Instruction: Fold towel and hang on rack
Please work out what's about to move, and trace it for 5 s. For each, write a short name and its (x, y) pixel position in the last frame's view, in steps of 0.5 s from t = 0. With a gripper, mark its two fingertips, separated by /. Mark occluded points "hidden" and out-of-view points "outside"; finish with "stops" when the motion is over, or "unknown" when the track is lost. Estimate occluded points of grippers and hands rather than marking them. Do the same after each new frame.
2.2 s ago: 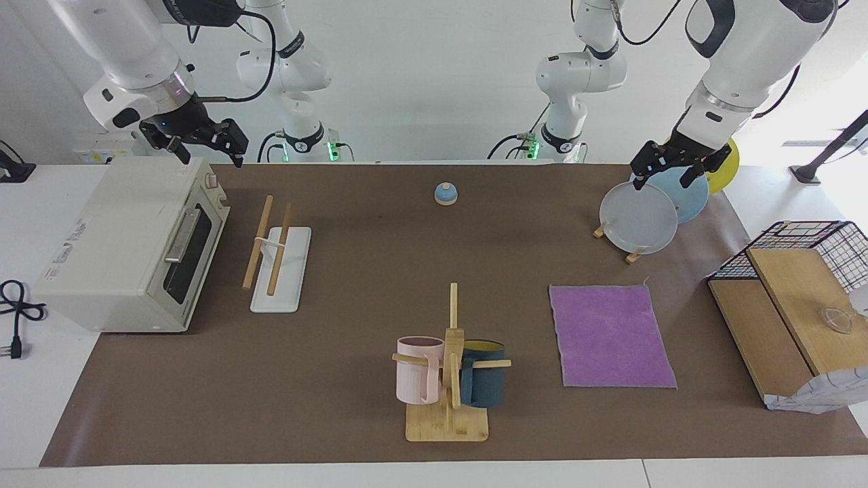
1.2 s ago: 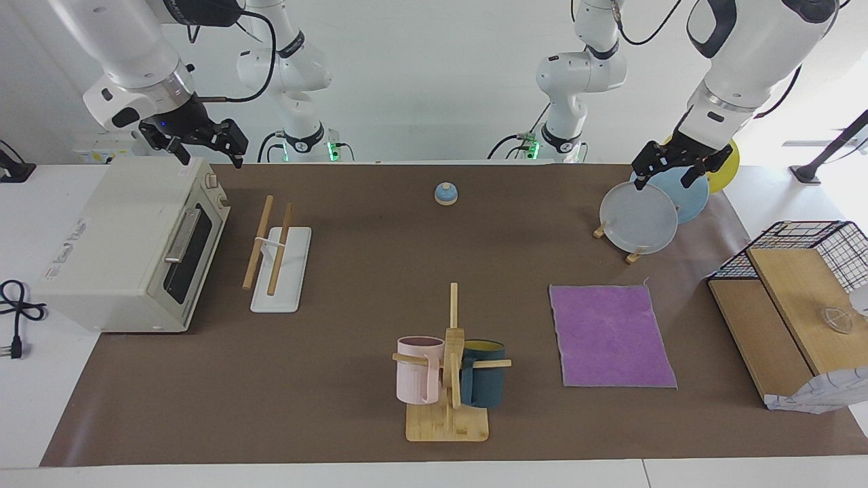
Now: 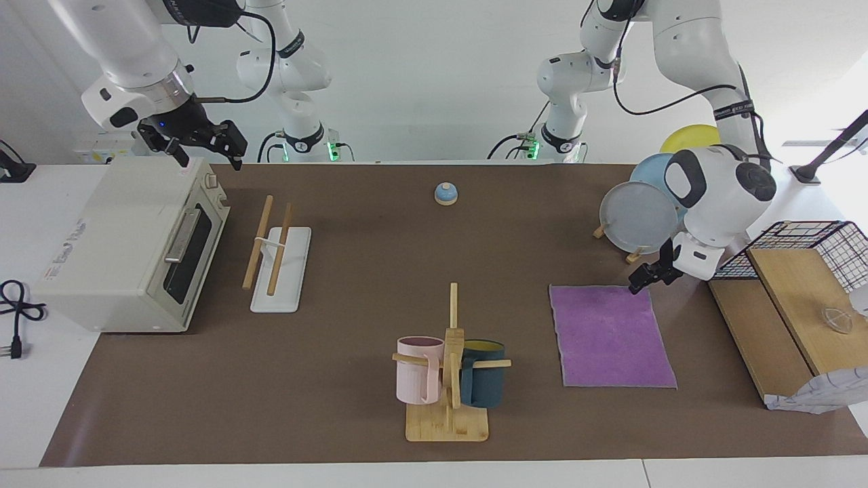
purple and grey towel: (612, 335) (612, 335) (612, 335) (613, 334) (610, 334) (599, 335) (584, 332) stops
robot's left gripper: (635, 290)/(666, 281) (633, 304)/(661, 294) (636, 301)/(651, 295) (641, 295)/(642, 295) (638, 295)/(638, 295) (589, 293)/(590, 293) (551, 285)/(561, 287) (565, 287)/(603, 290) (598, 305)/(628, 303) (582, 314)/(609, 310) (581, 315)/(603, 311)

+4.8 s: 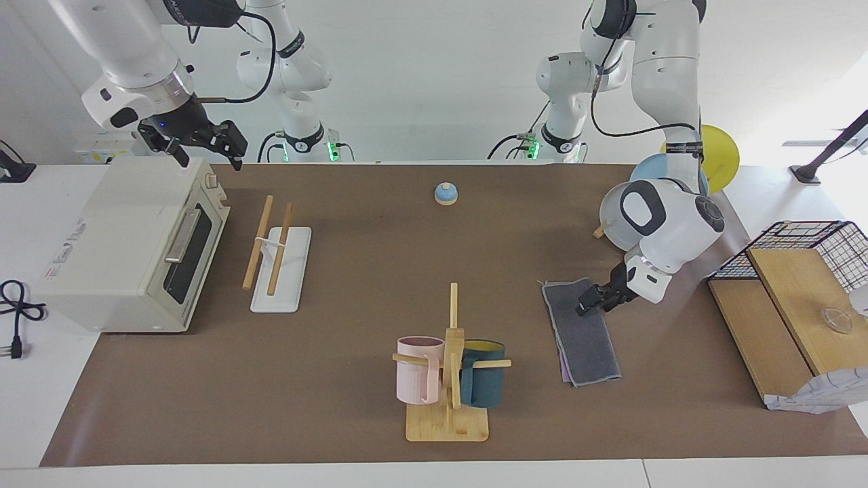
purple and grey towel: (582, 333) (582, 333) (582, 333) (582, 333) (591, 329) (557, 286) (552, 285) stops
robot's left gripper: (581, 315)/(605, 311) (580, 315)/(600, 311) (581, 313)/(590, 311) (585, 313)/(587, 313) (589, 306)/(590, 305) (564, 285)/(564, 283) (564, 285)/(564, 283) (559, 282)/(560, 281) stops
robot's right gripper: (187, 163)/(237, 166) (187, 163)/(237, 166) (187, 163)/(236, 166) (209, 170)/(256, 169) (238, 176)/(278, 177) (266, 167)/(289, 177) (310, 169)/(318, 184) (375, 174)/(383, 189) (409, 200)/(414, 217) (452, 220)/(455, 238) (490, 230)/(494, 249)

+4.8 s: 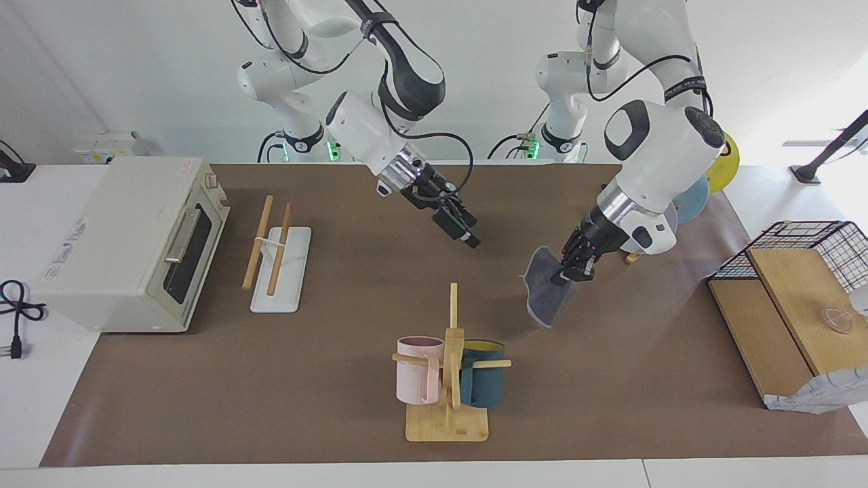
purple and grey towel: (547, 286) (546, 286) (546, 286) (545, 286) (544, 286) (543, 286) (541, 287) (536, 287) (522, 277) (443, 252) (356, 249)
robot's left gripper: (557, 283)/(557, 281) (556, 283)/(556, 281) (556, 283)/(556, 281) (554, 282)/(554, 280) (554, 282)/(553, 280) (554, 282)/(553, 280) (552, 282)/(551, 280) (557, 291)/(550, 268) (562, 294)/(548, 259) (556, 268)/(533, 234) (584, 272)/(569, 240)
robot's right gripper: (473, 226)/(476, 245) (511, 244)/(516, 264) (525, 263)/(531, 285) (539, 264)/(542, 289) (542, 264)/(545, 287) (539, 277)/(541, 295) (538, 290)/(538, 292) (537, 292)/(537, 293) (524, 282)/(524, 284) (449, 247)/(451, 247) (347, 234)/(349, 235)

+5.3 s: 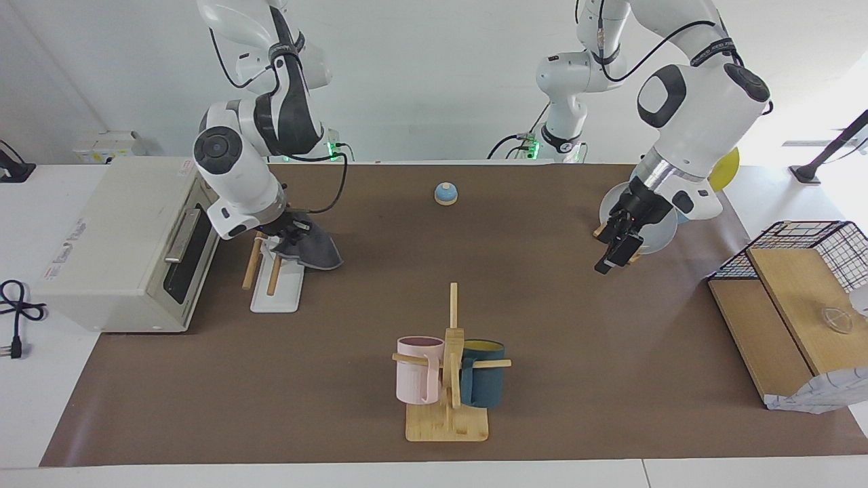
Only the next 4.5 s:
purple and grey towel: (306, 247) (270, 243) (270, 243) (276, 244) stops
robot's left gripper: (601, 270)/(603, 242) (628, 254)/(659, 241) (631, 215)/(675, 211) (625, 199)/(669, 196) stops
robot's right gripper: (292, 241)/(293, 241) (232, 240)/(234, 240) (228, 240)/(230, 240) (218, 238)/(242, 241) (205, 231)/(250, 235) (192, 199)/(241, 204) (191, 172)/(241, 176) stops

